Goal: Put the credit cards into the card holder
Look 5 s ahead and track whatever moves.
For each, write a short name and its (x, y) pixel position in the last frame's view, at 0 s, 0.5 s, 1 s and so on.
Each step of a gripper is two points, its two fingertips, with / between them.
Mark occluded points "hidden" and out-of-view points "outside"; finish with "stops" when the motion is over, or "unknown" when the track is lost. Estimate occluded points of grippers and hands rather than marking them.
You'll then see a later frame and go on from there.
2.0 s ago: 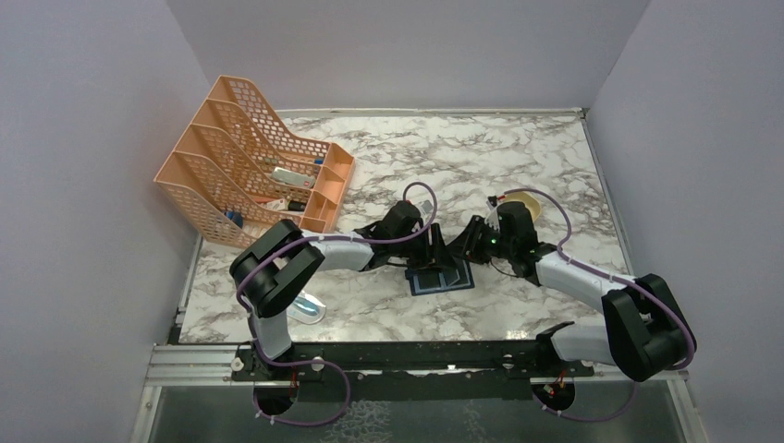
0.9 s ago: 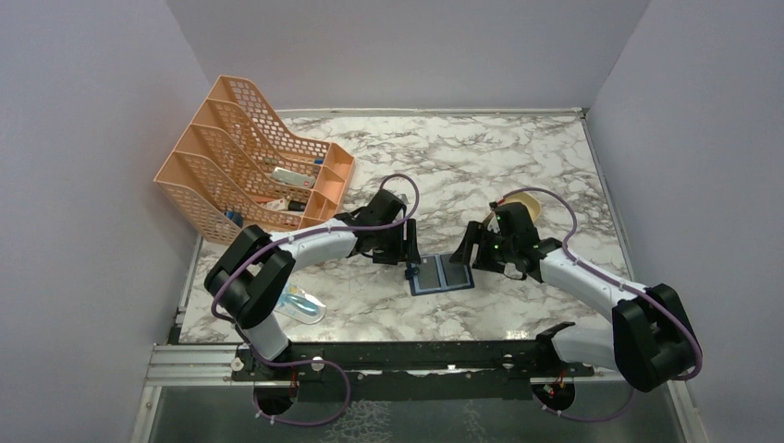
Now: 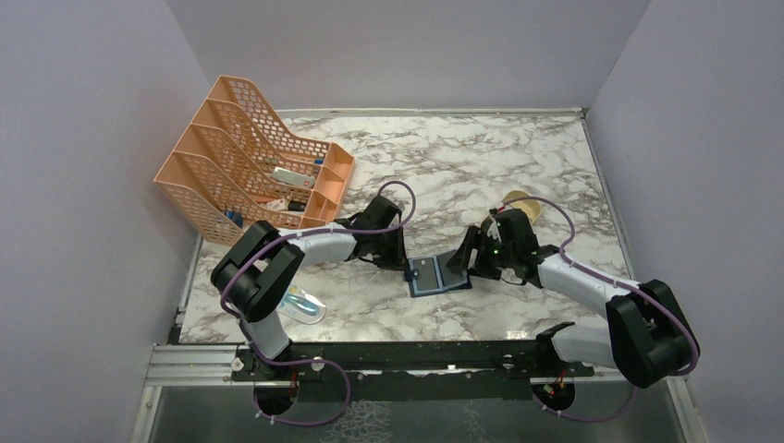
dark blue card holder: (439, 274) (436, 273) (432, 274) (435, 280) (436, 283) (438, 282) (439, 281) (441, 280) (435, 288) (442, 292) (441, 292)
robot's left gripper: (408, 269)/(410, 268) (408, 268)/(410, 268) (413, 268)/(416, 268) (414, 274)/(420, 273) (426, 267)/(432, 266) (418, 264)/(427, 265) (414, 267)/(420, 273) (416, 275)/(422, 286) (420, 274)/(420, 275) (426, 272)/(426, 273) (418, 268)/(418, 268)
robot's right gripper: (447, 264)/(467, 271) (444, 260)/(462, 268) (436, 259)/(448, 267) (435, 260)/(449, 267) (433, 265)/(448, 268) (441, 268)/(453, 270) (444, 266)/(455, 268) (446, 270)/(456, 271) (447, 270)/(457, 272) (448, 269)/(460, 272) (445, 255)/(466, 262)

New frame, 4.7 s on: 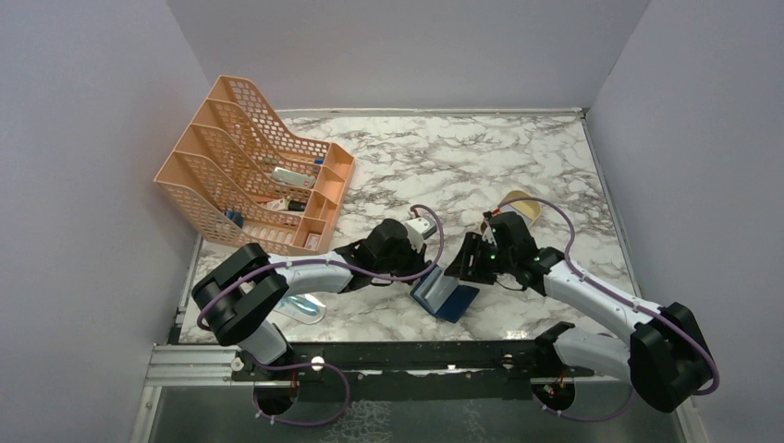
dark blue card holder: (443, 294) (439, 290) (434, 287) (430, 284) stops
robot's left gripper: (427, 271)/(427, 271) (411, 270)/(411, 270) (413, 267)/(413, 267) (416, 268)/(416, 268) (411, 273)/(412, 273) (413, 277)/(416, 278) (415, 274)/(419, 277) (409, 253)/(413, 263) (407, 268)/(406, 278) (410, 264)/(408, 275) (407, 275)/(407, 275)
robot's right gripper: (446, 272)/(460, 276) (449, 250)/(470, 257) (439, 270)/(453, 278) (431, 272)/(437, 275) (430, 274)/(434, 275) (428, 273)/(431, 273) stops

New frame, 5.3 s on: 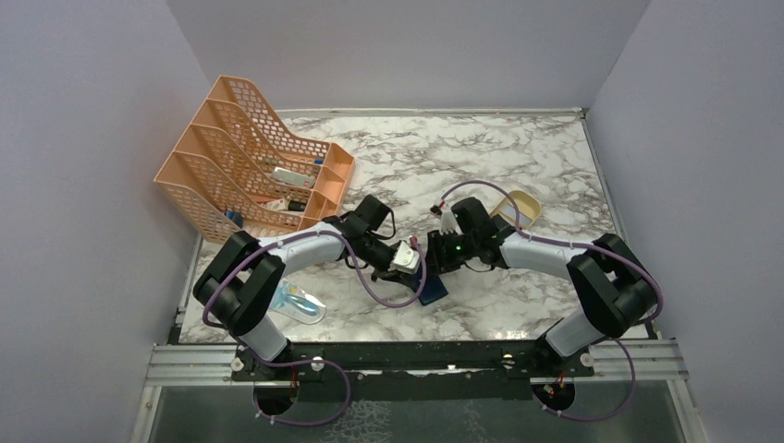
robot's left gripper: (413, 284)/(413, 284) (417, 289)/(417, 289) (423, 280)/(421, 288) (417, 249)/(419, 252) (416, 270)/(416, 270) (416, 274)/(416, 274) stops
robot's right gripper: (421, 272)/(427, 270) (426, 284)/(432, 283) (424, 285)/(429, 284) (424, 284)/(429, 283) (424, 284)/(429, 283) (418, 284)/(424, 282) (415, 292)/(417, 291) (420, 288)/(421, 288) stops

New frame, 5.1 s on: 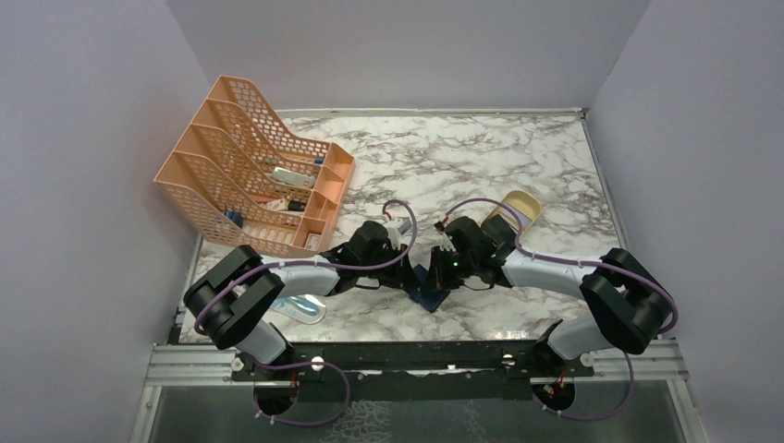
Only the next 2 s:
robot's left gripper: (420, 282)/(420, 282) (421, 285)/(421, 285) (421, 285)/(421, 286) (420, 270)/(426, 271) (374, 199)/(412, 205)
robot's right gripper: (423, 289)/(424, 289) (424, 289)/(425, 289) (425, 291)/(426, 291) (425, 282)/(434, 282) (436, 218)/(466, 218)

